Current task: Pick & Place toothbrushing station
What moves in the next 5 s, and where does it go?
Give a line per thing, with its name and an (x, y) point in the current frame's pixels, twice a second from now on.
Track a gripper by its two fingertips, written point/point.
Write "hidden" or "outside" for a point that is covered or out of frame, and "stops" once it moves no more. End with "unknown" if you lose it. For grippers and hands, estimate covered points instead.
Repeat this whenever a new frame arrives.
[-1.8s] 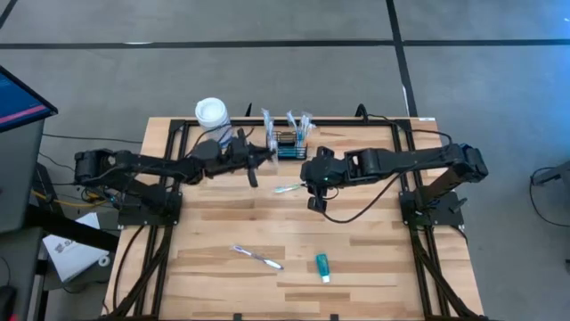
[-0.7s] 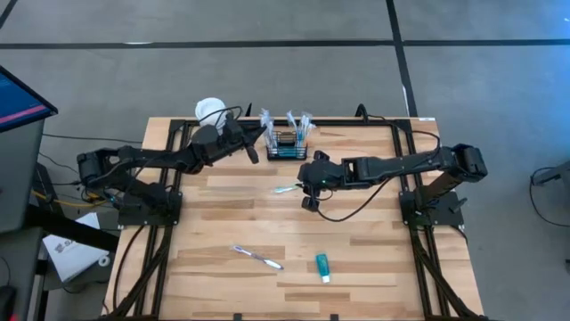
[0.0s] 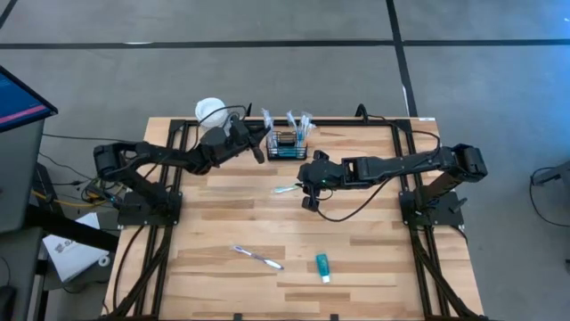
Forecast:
robot's left gripper: (269, 126)/(270, 127) (271, 129)/(271, 129) (270, 129)/(270, 129) (271, 133)/(272, 134) (270, 132)/(272, 134) (270, 132)/(272, 134) (270, 132)/(273, 136) (268, 127)/(273, 132) (266, 134)/(270, 140) (272, 147)/(275, 154) (272, 148)/(275, 154)

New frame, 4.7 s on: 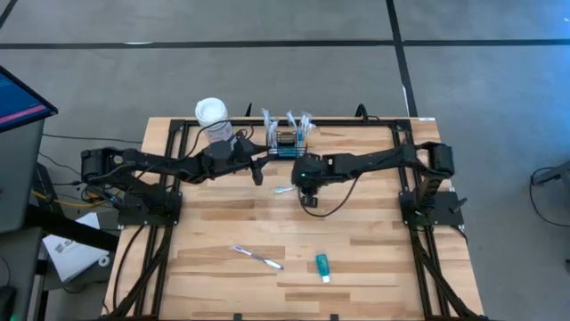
wrapped green and white toothbrush: (297, 186) (297, 186) (297, 186) (297, 186) (297, 186) (297, 186) (297, 185) (296, 180) (295, 172) (294, 163) (291, 158)
robot's right gripper: (300, 187)/(301, 182) (302, 188)/(302, 183) (301, 187)/(301, 181) (303, 184)/(303, 175) (304, 188)/(304, 181) (305, 187)/(305, 185) (304, 187)/(304, 186) (305, 181)/(305, 181) (314, 161)/(314, 161) (304, 159)/(304, 159) (296, 161)/(296, 160)

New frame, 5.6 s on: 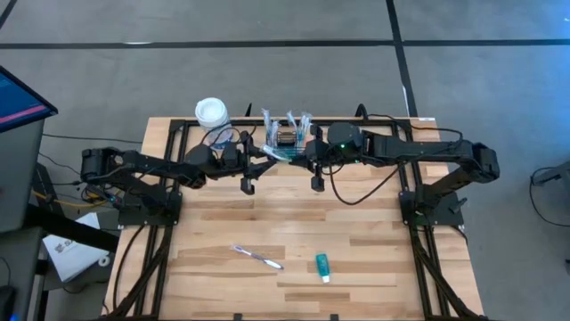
wrapped green and white toothbrush: (286, 159) (283, 161) (281, 162) (281, 162) (280, 162) (276, 160) (272, 155) (265, 141) (267, 138) stops
robot's left gripper: (276, 151)/(277, 160) (276, 151)/(276, 160) (276, 154)/(276, 163) (276, 156)/(276, 162) (276, 158)/(276, 159) (276, 157)/(276, 157) (267, 147)/(267, 147) (262, 131)/(262, 132) (263, 126)/(264, 127) (270, 127)/(270, 127) (270, 129)/(270, 129)
robot's right gripper: (289, 162)/(289, 162) (286, 166)/(286, 165) (283, 167)/(283, 166) (280, 164)/(280, 164) (281, 166)/(281, 165) (283, 162)/(284, 156) (284, 165)/(286, 154) (282, 174)/(283, 163) (277, 180)/(278, 170) stops

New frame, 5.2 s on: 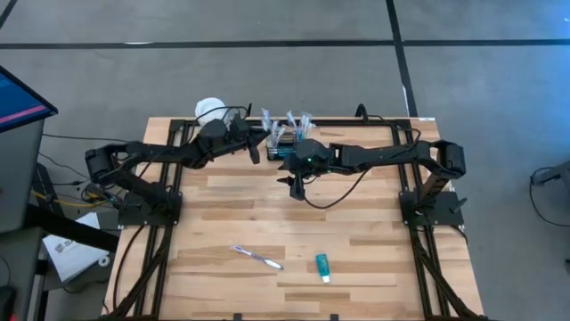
robot's left gripper: (270, 131)/(270, 132) (274, 136)/(274, 136) (274, 136)/(274, 136) (273, 137)/(274, 138) (273, 136)/(273, 137) (273, 133)/(273, 133) (273, 135)/(274, 136) (271, 139)/(272, 140) (270, 137)/(273, 141) (266, 136)/(270, 143) (259, 151)/(262, 159)

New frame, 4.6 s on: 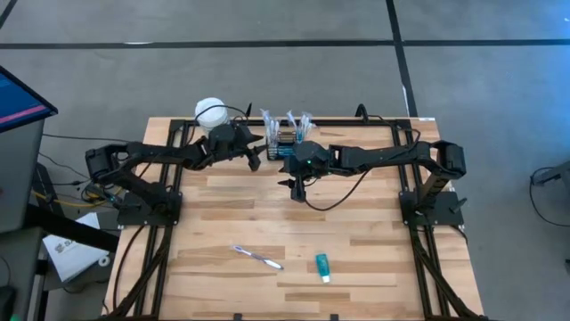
robot's left gripper: (264, 137)/(268, 145) (259, 159)/(262, 167) (251, 195)/(252, 203) (239, 224)/(237, 232) (232, 235)/(230, 243) (231, 237)/(229, 247) (231, 240)/(228, 251) (233, 242)/(230, 254) (235, 241)/(232, 253) (235, 241)/(232, 253) (240, 243)/(237, 256)

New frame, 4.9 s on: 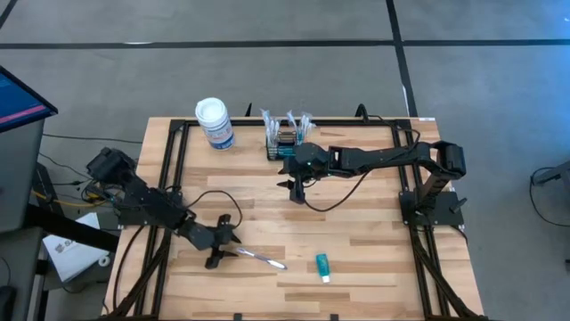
wrapped purple and white toothbrush: (261, 258) (261, 258) (264, 253) (265, 252) (268, 243) (271, 234) (277, 222) (283, 211) (288, 213) stops
robot's left gripper: (239, 243)/(237, 256) (240, 244)/(238, 253) (240, 248)/(240, 249) (243, 247)/(243, 247) (247, 236)/(247, 236) (251, 227)/(251, 227) (257, 209)/(257, 209) (262, 202)/(262, 202) (266, 204)/(266, 204) stops
robot's right gripper: (277, 184)/(278, 174) (277, 184)/(278, 174) (277, 185)/(278, 174) (277, 193)/(277, 183) (277, 197)/(277, 187) (277, 209)/(276, 199) (277, 213)/(277, 203) (272, 211)/(272, 202) (276, 211)/(276, 202) stops

